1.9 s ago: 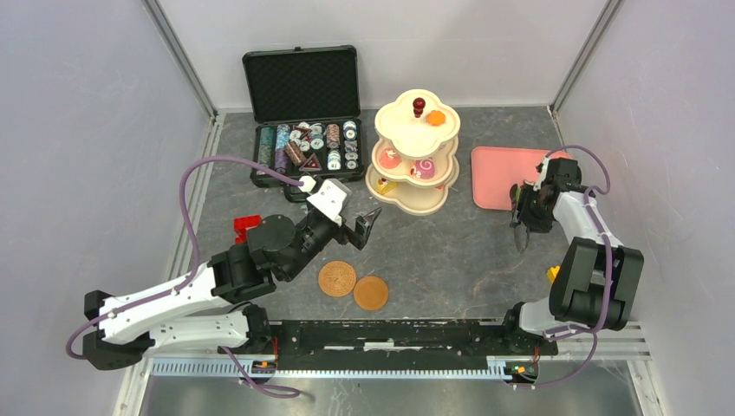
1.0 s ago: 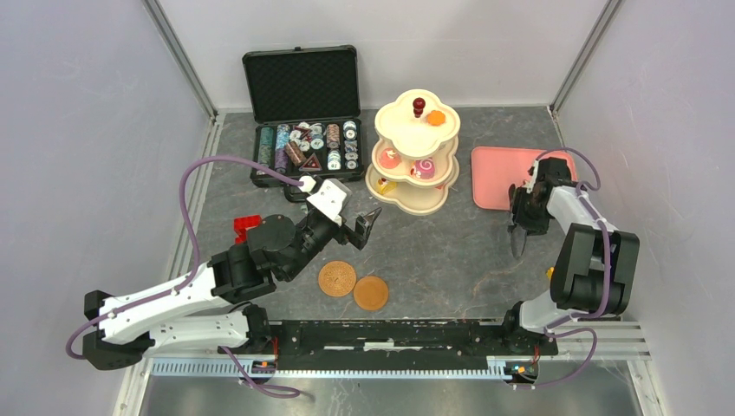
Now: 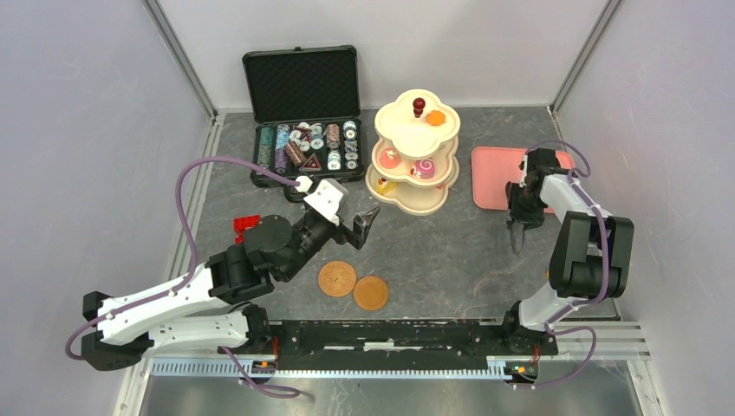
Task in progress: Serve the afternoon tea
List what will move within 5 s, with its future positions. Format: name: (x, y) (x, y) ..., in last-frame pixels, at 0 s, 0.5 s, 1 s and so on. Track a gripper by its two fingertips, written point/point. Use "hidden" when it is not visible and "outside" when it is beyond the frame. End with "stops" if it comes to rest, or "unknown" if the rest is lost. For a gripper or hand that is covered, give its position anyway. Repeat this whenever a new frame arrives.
black-tipped metal tongs: (514, 217) (510, 201) (456, 168) (400, 145) (397, 140) (402, 142) (403, 142) (406, 141) (507, 161) (527, 197) (522, 206)
green round cookie: hidden (508, 162) (448, 129) (383, 105) (382, 103) (388, 108) (389, 118) stops
robot's left gripper: (344, 180)/(379, 206) (340, 178)/(376, 204) (332, 169)/(370, 191) (317, 172)/(356, 190) (314, 171)/(354, 189) (312, 172)/(351, 193) (310, 171)/(349, 191) (310, 171)/(349, 191) (325, 172)/(363, 194) (334, 181)/(370, 206) (333, 181)/(369, 205)
robot's right gripper: (510, 226)/(523, 228) (509, 212)/(520, 214) (461, 158)/(473, 156) (390, 162)/(401, 158) (397, 152)/(408, 148) (402, 155)/(414, 151) (402, 156)/(417, 151) (403, 155)/(417, 150) (512, 166)/(526, 167) (519, 218)/(536, 223) (512, 214)/(531, 220)

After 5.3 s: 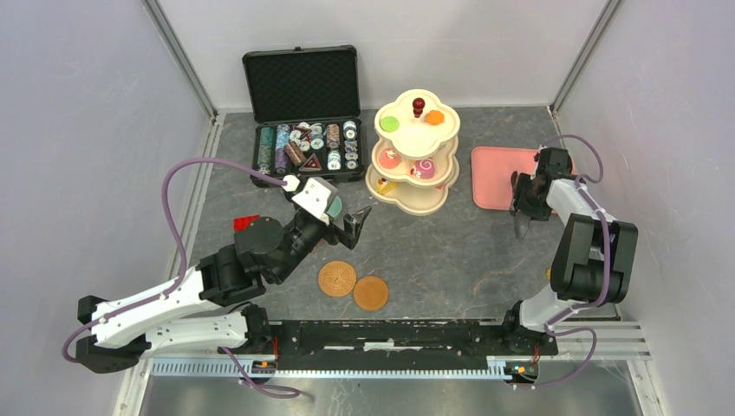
black-tipped metal tongs: (520, 206) (522, 207) (523, 205) (524, 202) (526, 198) (526, 202) (527, 204) (527, 202) (528, 198) (498, 173) (458, 155)
brown star cookie: hidden hidden hidden hidden hidden hidden hidden hidden hidden (496, 137) (447, 115)
robot's right gripper: (514, 212)/(530, 217) (516, 214)/(530, 218) (515, 214)/(529, 217) (519, 208)/(530, 210) (519, 205)/(533, 209) (520, 208)/(538, 213) (519, 212)/(534, 215) (520, 213)/(532, 216) (523, 205)/(533, 208) (506, 186)/(517, 187) (441, 173)/(453, 170)

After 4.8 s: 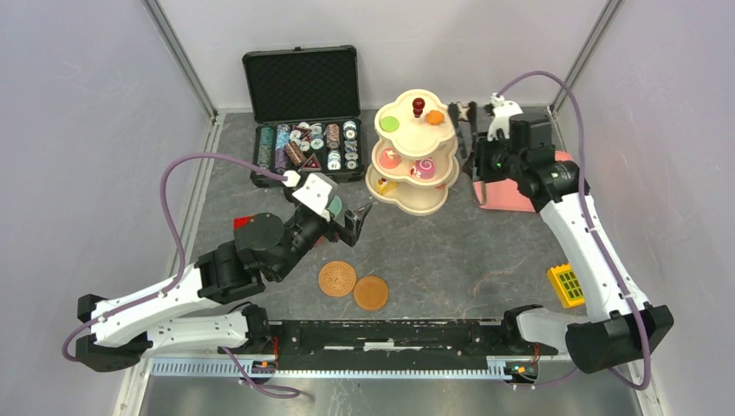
black-tipped metal tongs: (472, 153) (430, 159) (434, 161) (475, 156) (527, 151) (537, 177) (536, 199) (537, 199) (537, 190) stops
brown star cookie: (463, 111) (416, 122) (419, 125) (418, 132) (416, 139) stops
robot's right gripper: (464, 167)/(475, 165) (428, 171)/(439, 168) (432, 175)/(444, 170) (431, 172)/(446, 167) (501, 155)/(516, 155) (534, 208)/(549, 213) (529, 206)/(546, 214) (530, 207)/(545, 216) (530, 199)/(542, 206) (528, 197)/(542, 203) (526, 199)/(537, 203)

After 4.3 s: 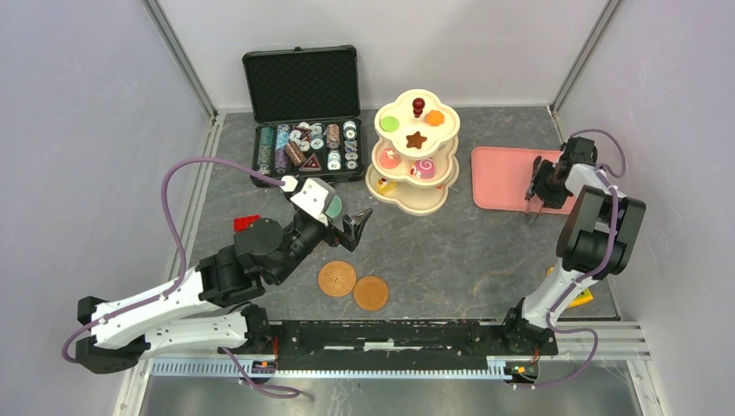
black-tipped metal tongs: (535, 190) (534, 190) (532, 190) (531, 190) (530, 189) (530, 188) (528, 185) (507, 155) (460, 109) (442, 113) (442, 117)
green round cookie: hidden hidden hidden hidden hidden hidden hidden (498, 114) (454, 74) (433, 81) (423, 101)
robot's right gripper: (528, 197)/(542, 204) (527, 199)/(539, 204) (525, 195)/(535, 199) (524, 200)/(540, 204) (525, 197)/(541, 201) (526, 197)/(539, 199) (523, 197)/(534, 198) (508, 172)/(519, 174) (451, 107)/(461, 106) (436, 130)/(446, 129) (435, 133)/(450, 131)

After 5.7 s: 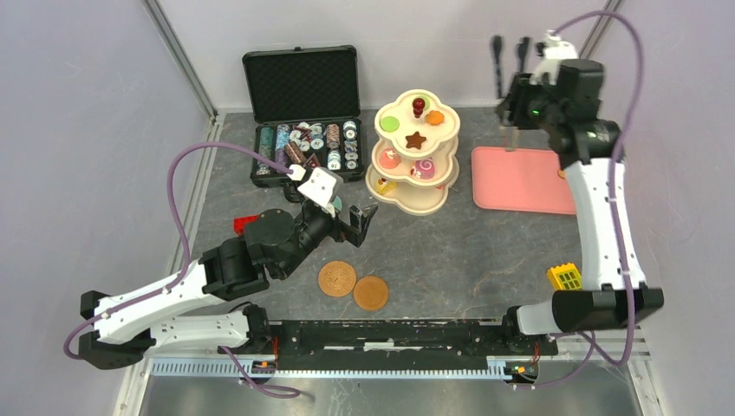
black-tipped metal tongs: (510, 92) (547, 165) (544, 195) (547, 192) (549, 189) (548, 187) (544, 186) (545, 184) (542, 188) (509, 169) (454, 154)
orange round cookie: (565, 174) hidden hidden hidden hidden hidden hidden hidden hidden (511, 136) (445, 118)
robot's right gripper: (500, 108)/(518, 108) (539, 193)/(558, 199) (538, 203)/(556, 212) (542, 202)/(557, 210) (543, 195)/(556, 202) (546, 188)/(558, 193) (539, 191)/(554, 196) (540, 188)/(552, 191) (538, 195)/(548, 199) (502, 176)/(513, 177) (442, 167)/(452, 165)

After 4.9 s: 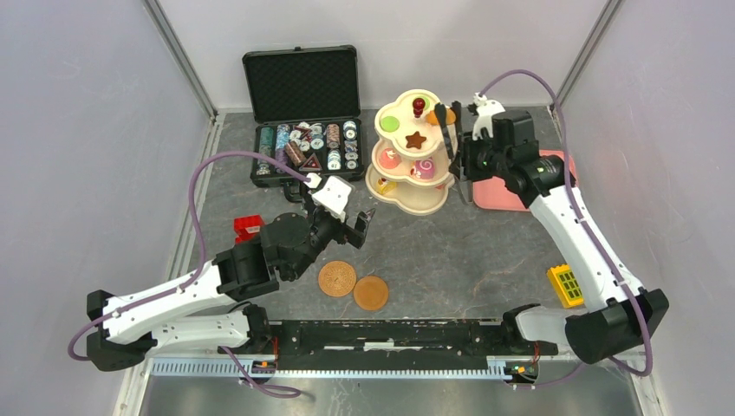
black-tipped metal tongs: (457, 153) (445, 159) (443, 160) (446, 154) (488, 142) (500, 175) (505, 188) stops
orange round cookie: (449, 116) (434, 123) (434, 125) (431, 131) stops
robot's left gripper: (338, 186)/(373, 208) (337, 185)/(373, 207) (337, 185)/(373, 207) (337, 185)/(372, 206) (337, 185)/(372, 206) (336, 185)/(372, 206) (331, 183)/(367, 204) (331, 184)/(368, 204) (331, 221)/(365, 233) (313, 250)/(346, 256) (313, 248)/(346, 253)
robot's right gripper: (452, 167)/(462, 165) (440, 174)/(451, 171) (439, 175)/(450, 172) (437, 170)/(452, 166) (504, 151)/(520, 152) (508, 194)/(519, 199) (493, 193)/(511, 205) (490, 183)/(517, 196) (446, 210)/(475, 210) (400, 295)/(421, 278) (379, 294)/(394, 282)

